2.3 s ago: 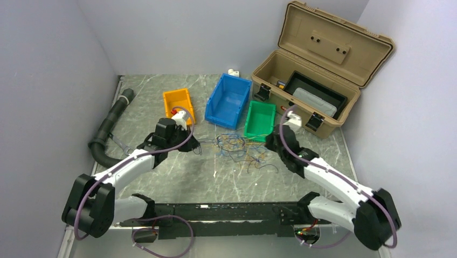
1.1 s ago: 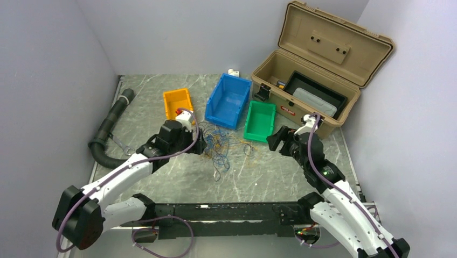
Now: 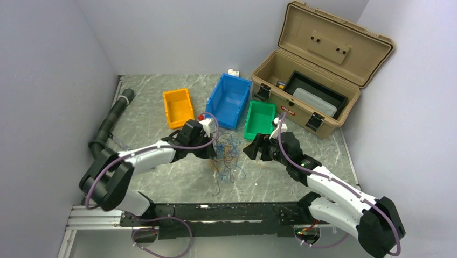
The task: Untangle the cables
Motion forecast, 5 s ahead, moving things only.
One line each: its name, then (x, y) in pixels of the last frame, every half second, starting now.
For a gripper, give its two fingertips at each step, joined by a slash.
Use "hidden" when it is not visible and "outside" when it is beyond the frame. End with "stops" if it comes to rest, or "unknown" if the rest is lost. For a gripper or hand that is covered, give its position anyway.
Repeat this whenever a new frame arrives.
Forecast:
yellow cable: (224, 162) (224, 164) (225, 163) (235, 154) (241, 157) (244, 159) (242, 158) (240, 157) (233, 147) (232, 140) (241, 152)
blue cable: (228, 156) (227, 159) (227, 159) (238, 152) (253, 155) (253, 157) (251, 158) (249, 158) (248, 155) (251, 153) (256, 158)
dark purple cable: (224, 164) (225, 161) (228, 157) (246, 152) (255, 155) (253, 161) (252, 164) (251, 164) (252, 162) (257, 158) (260, 159)
robot's left gripper: (215, 155)/(215, 155) (215, 161)/(215, 161) (216, 160)/(216, 160) (188, 146)/(188, 146) (192, 150)/(192, 150) (201, 143)/(201, 143) (201, 142)/(201, 142) (205, 139)/(205, 139) (199, 113)/(199, 113) (173, 98)/(173, 98) (188, 112)/(188, 112)
robot's right gripper: (244, 149)/(258, 149) (228, 163)/(241, 162) (231, 155)/(232, 155) (280, 152)/(280, 153) (284, 149)/(284, 149) (269, 145)/(282, 148) (246, 150)/(262, 149) (231, 148)/(249, 147) (240, 157)/(258, 158) (270, 153)/(286, 161) (261, 146)/(279, 148)

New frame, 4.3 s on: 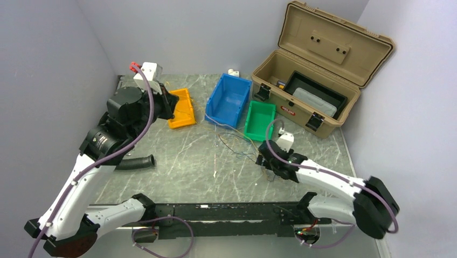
yellow cable: (228, 135) (238, 148) (245, 157) (247, 160) (247, 162) (239, 153) (216, 135) (206, 134) (214, 141) (217, 146) (218, 148)
blue cable: (250, 151) (254, 156) (258, 160) (259, 162) (260, 163) (260, 164) (259, 164) (257, 163) (256, 164) (252, 166) (252, 167)
dark purple cable: (256, 158) (259, 159) (261, 160) (263, 161) (264, 161) (262, 162) (253, 159) (259, 165) (258, 167) (255, 170) (254, 171)
robot's left gripper: (178, 97)/(178, 97) (183, 110)/(183, 110) (197, 115)/(197, 115) (202, 122)/(202, 122) (204, 123)/(204, 123) (199, 109)/(199, 109) (161, 88)/(161, 88) (146, 91)/(146, 91) (158, 96)/(158, 96) (165, 103)/(165, 103) (166, 106)/(166, 106)
robot's right gripper: (261, 157)/(277, 163) (268, 151)/(286, 156) (246, 145)/(261, 140) (228, 137)/(240, 127) (208, 159)/(211, 142) (210, 147)/(213, 143) (248, 153)/(251, 153) (283, 154)/(284, 154) (269, 148)/(287, 153) (246, 155)/(265, 155) (242, 150)/(262, 155)

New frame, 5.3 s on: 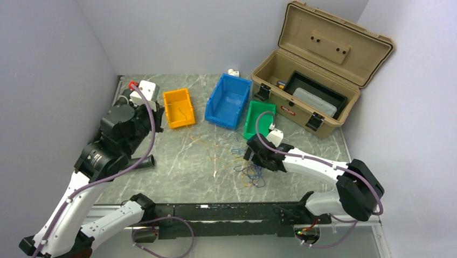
yellow cable: (218, 148) (223, 140) (228, 150) (237, 156) (241, 159) (244, 151) (249, 136) (253, 122) (263, 117) (266, 123) (270, 117)
blue cable: (253, 167) (273, 165) (273, 165) (272, 166) (271, 167) (271, 165) (271, 163) stops
dark purple cable: (254, 172) (270, 169) (273, 169) (272, 169) (271, 169) (272, 168) stops
robot's left gripper: (163, 107)/(163, 107) (147, 108)/(147, 108) (165, 111)/(165, 111) (208, 130)/(208, 130) (216, 135)/(216, 135) (205, 123)/(215, 135) (208, 123)/(221, 138) (240, 136)/(250, 151) (259, 143)/(260, 143) (251, 123)/(259, 134) (254, 134)/(264, 146)
robot's right gripper: (248, 155)/(265, 162) (280, 156)/(282, 158) (277, 146)/(293, 156) (240, 148)/(250, 138) (224, 150)/(228, 142) (234, 130)/(234, 130) (244, 96)/(244, 96) (246, 73)/(247, 73) (261, 71)/(262, 70) (277, 99)/(278, 99) (282, 66)/(282, 66)

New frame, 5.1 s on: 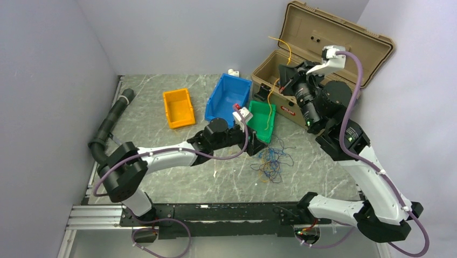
yellow cable: (271, 114) (271, 115) (264, 134) (260, 144) (257, 138) (258, 131) (262, 102) (237, 59) (243, 74) (244, 81) (239, 74)
blue cable: (271, 161) (271, 161) (271, 161) (269, 161) (262, 164) (263, 165) (268, 165) (268, 170) stops
robot's left gripper: (257, 133)/(268, 145) (269, 140)/(269, 140) (269, 137)/(269, 137) (256, 132)/(256, 132) (256, 128)/(256, 128) (259, 122)/(259, 122) (250, 70)/(250, 70) (232, 26)/(232, 26) (237, 39)/(237, 39) (238, 43)/(238, 43) (238, 36)/(238, 36)
robot's right gripper: (280, 64)/(281, 65) (281, 63)/(282, 63) (242, 80)/(266, 80) (276, 132)/(296, 137) (258, 151)/(272, 151) (254, 149)/(263, 149) (266, 154)/(273, 157) (269, 157)/(278, 161) (262, 138)/(280, 141) (258, 117)/(278, 113) (260, 113)/(281, 110)

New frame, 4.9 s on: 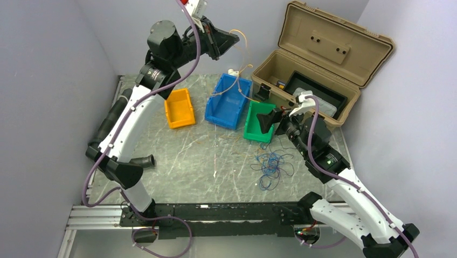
yellow cable: (239, 74) (239, 76) (239, 83) (234, 86) (224, 89) (225, 92) (227, 96) (229, 99) stops
robot's left gripper: (239, 38)/(239, 38) (235, 35)/(235, 35) (235, 41)/(235, 41) (230, 63)/(230, 63) (217, 59)/(217, 59) (213, 60)/(213, 60) (223, 71)/(223, 71) (231, 82)/(231, 82) (228, 90)/(232, 90) (218, 82)/(232, 86) (197, 117)/(216, 122)
robot's right gripper: (258, 113)/(279, 110) (267, 110)/(288, 109) (272, 108)/(295, 109) (272, 110)/(294, 111) (272, 110)/(295, 111) (274, 109)/(296, 111) (274, 109)/(296, 112) (273, 111)/(295, 113) (274, 112)/(296, 114) (274, 114)/(296, 116) (265, 133)/(285, 135)

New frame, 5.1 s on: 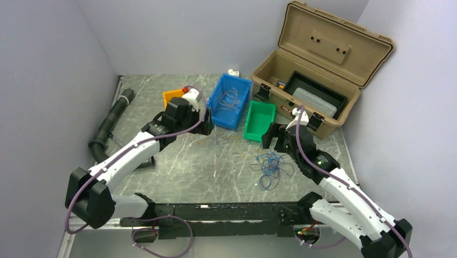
blue cable: (271, 168) (271, 168) (271, 168) (271, 168) (271, 168) (271, 168) (271, 168) (271, 168) (268, 170) (261, 169) (257, 165)
dark purple cable: (273, 165) (273, 165) (273, 165) (273, 165) (273, 165) (273, 165) (273, 165) (273, 165) (271, 167) (261, 170) (259, 170)
robot's left gripper: (195, 122)/(213, 126) (191, 136)/(209, 137) (203, 134)/(218, 137) (214, 138)/(227, 140) (221, 139)/(232, 139) (229, 145)/(241, 147) (234, 143)/(245, 145) (237, 143)/(237, 143) (228, 134)/(228, 134) (216, 127)/(216, 127) (199, 111)/(199, 111)
robot's right gripper: (263, 136)/(283, 138) (254, 145)/(273, 146) (253, 144)/(271, 145) (253, 144)/(271, 144) (253, 143)/(272, 143) (253, 143)/(272, 143) (254, 143)/(273, 143) (256, 143)/(274, 143) (255, 147)/(274, 148) (256, 152)/(274, 155) (265, 159)/(278, 164)

